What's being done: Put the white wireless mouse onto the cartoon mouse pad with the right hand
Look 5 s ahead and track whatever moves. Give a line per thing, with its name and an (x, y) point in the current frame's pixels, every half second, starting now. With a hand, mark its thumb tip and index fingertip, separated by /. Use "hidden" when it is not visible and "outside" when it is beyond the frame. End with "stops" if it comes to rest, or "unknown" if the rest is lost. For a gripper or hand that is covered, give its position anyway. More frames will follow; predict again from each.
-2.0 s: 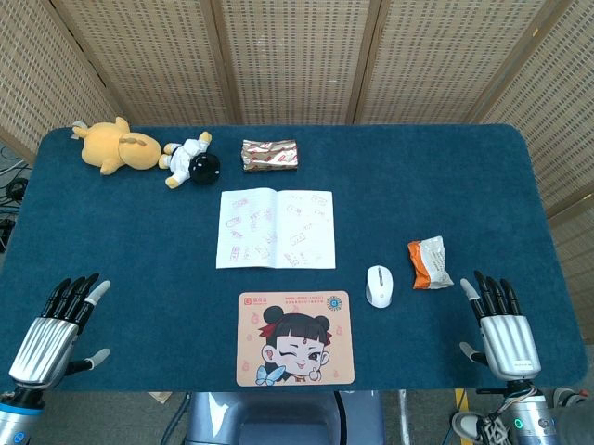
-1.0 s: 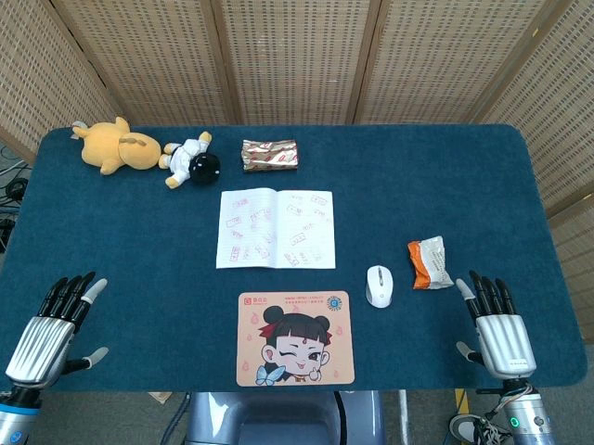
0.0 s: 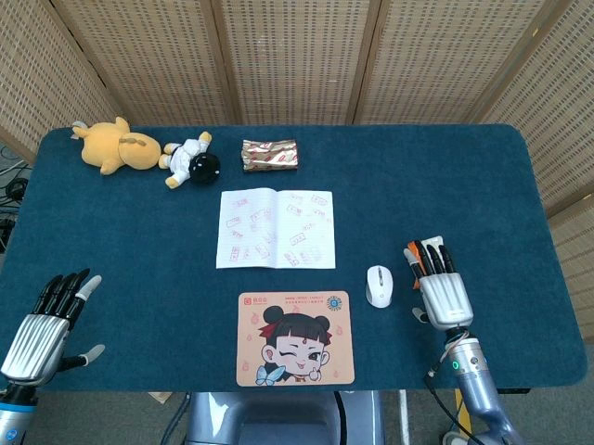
white wireless mouse: (379, 286) (379, 286) (379, 286) (378, 286) (369, 281) (367, 277) (367, 273) stops
right robot hand: (414, 310)/(406, 250) (408, 307)/(400, 249) (401, 304)/(393, 248) (391, 303)/(379, 248) (375, 298)/(360, 245) (367, 293)/(352, 239) (361, 289)/(345, 236) (357, 286)/(341, 233) (356, 286)/(338, 233) (364, 291)/(348, 240) (368, 289)/(353, 243)

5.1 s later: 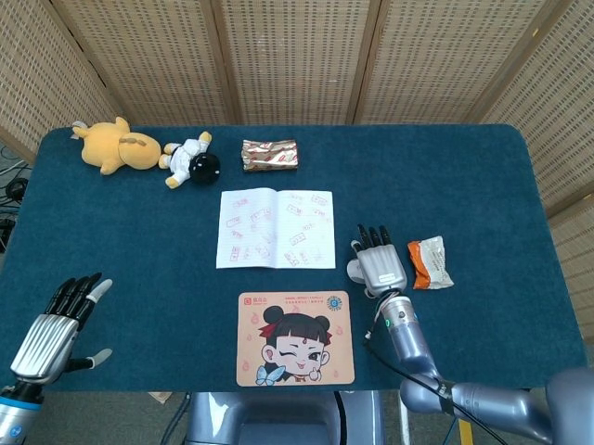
white wireless mouse: (367, 270) (367, 270) (367, 270) (367, 270) (367, 270) (367, 270) (367, 269) (365, 267) (351, 280) (331, 302) (312, 324)
right robot hand: (368, 288)/(354, 244) (369, 285)/(355, 245) (374, 285)/(362, 247) (374, 285)/(361, 248) (373, 286)/(360, 251) (370, 286)/(358, 252) (369, 285)/(357, 252) (367, 284)/(354, 252) (356, 296)/(340, 268) (341, 317)/(321, 292) (325, 337)/(302, 315)

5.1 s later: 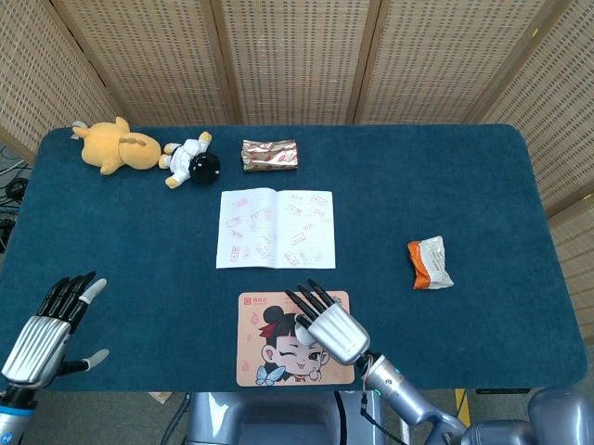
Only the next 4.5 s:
white wireless mouse: (308, 328) (298, 321) (292, 319) (292, 320) (297, 320) (300, 320) stops
right robot hand: (322, 341)/(299, 320) (311, 334)/(287, 315) (305, 331)/(280, 312) (304, 332)/(278, 314) (308, 333)/(282, 315) (311, 334)/(286, 316) (319, 329)/(293, 304) (352, 309)/(325, 270) (414, 316)/(396, 261) (453, 332)/(450, 271)

